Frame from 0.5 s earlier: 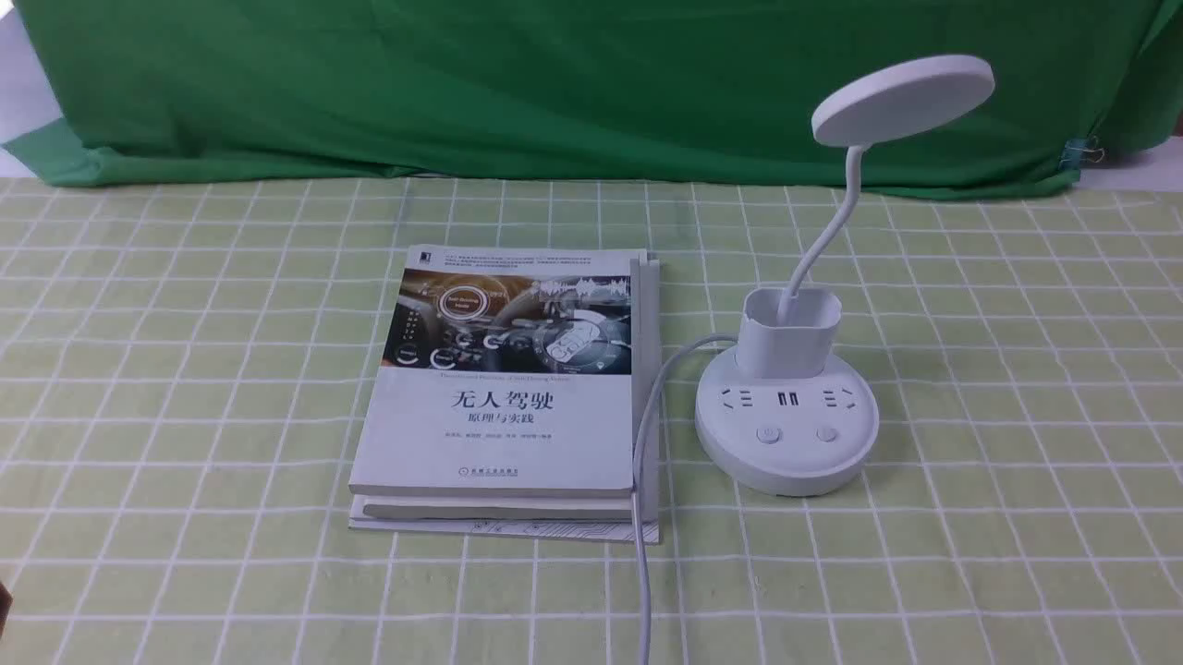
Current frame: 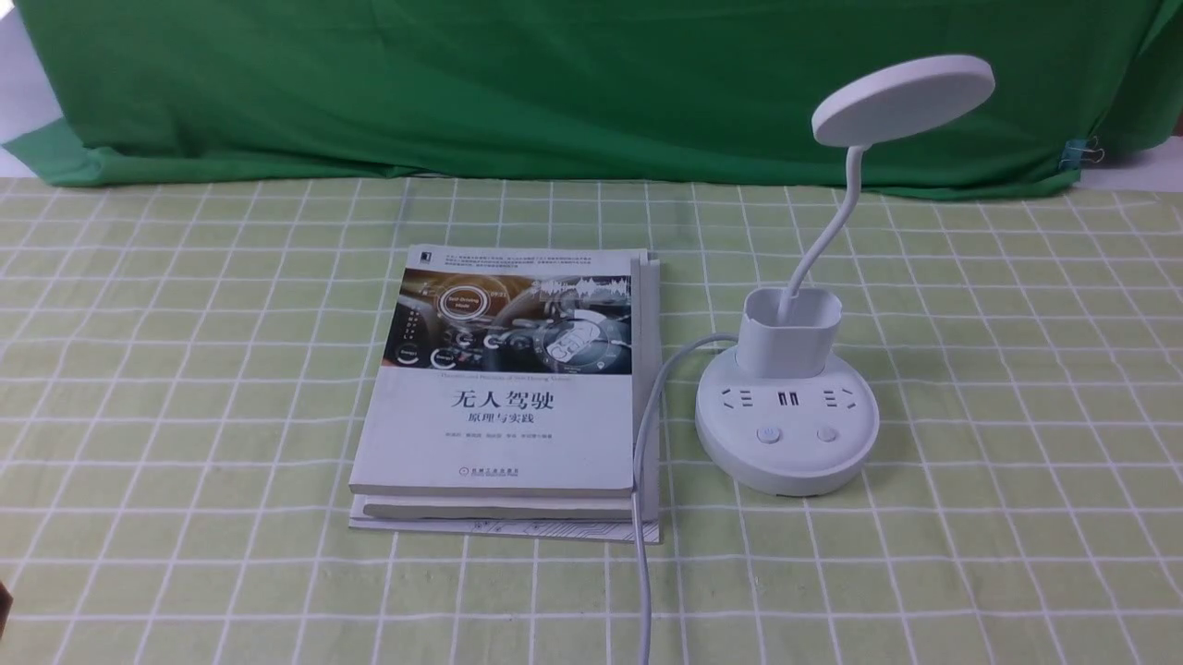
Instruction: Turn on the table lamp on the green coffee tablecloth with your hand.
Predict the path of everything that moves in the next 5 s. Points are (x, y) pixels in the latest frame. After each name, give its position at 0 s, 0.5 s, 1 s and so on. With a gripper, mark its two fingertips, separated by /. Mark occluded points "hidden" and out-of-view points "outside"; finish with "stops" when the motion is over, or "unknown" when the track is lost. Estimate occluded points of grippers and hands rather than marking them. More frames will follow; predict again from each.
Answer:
robot's right gripper: outside outside outside (1114, 508)/(1120, 508) (941, 474)/(945, 473) (886, 438)/(890, 437) (876, 434)/(880, 433) (844, 433)/(848, 432) (832, 404)/(836, 403) (820, 418)/(824, 417) (844, 419)/(848, 418)

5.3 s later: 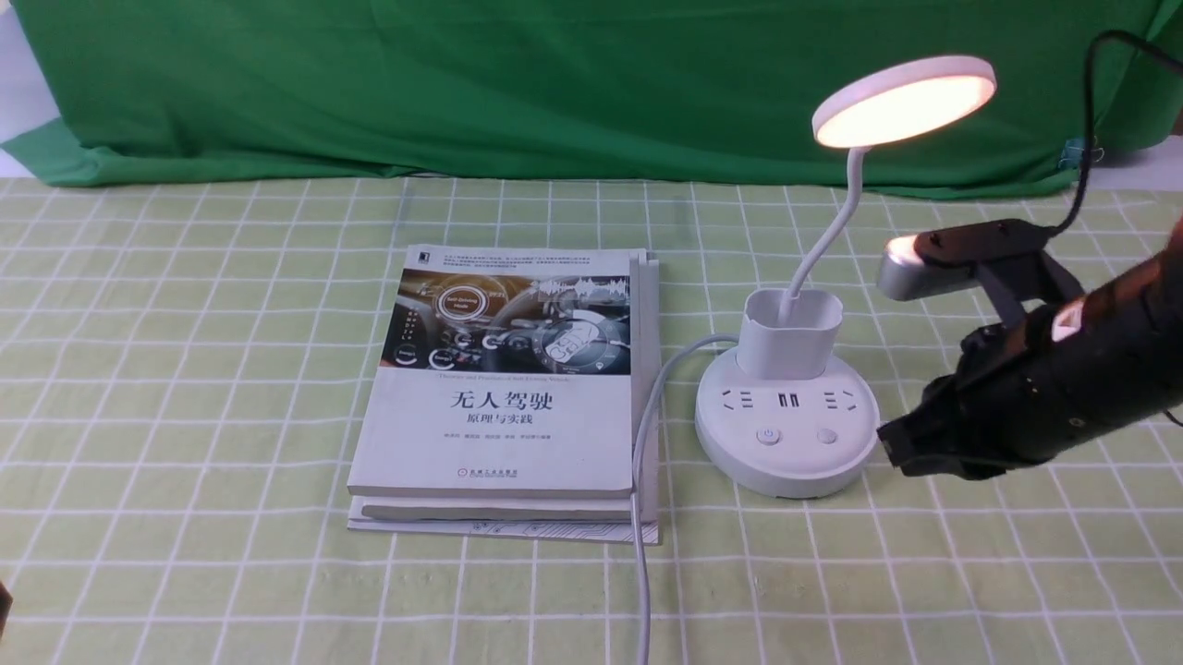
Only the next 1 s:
robot's right gripper: (904, 456)/(908, 454) (1018, 475)/(1025, 473) (1120, 350)/(1130, 346)

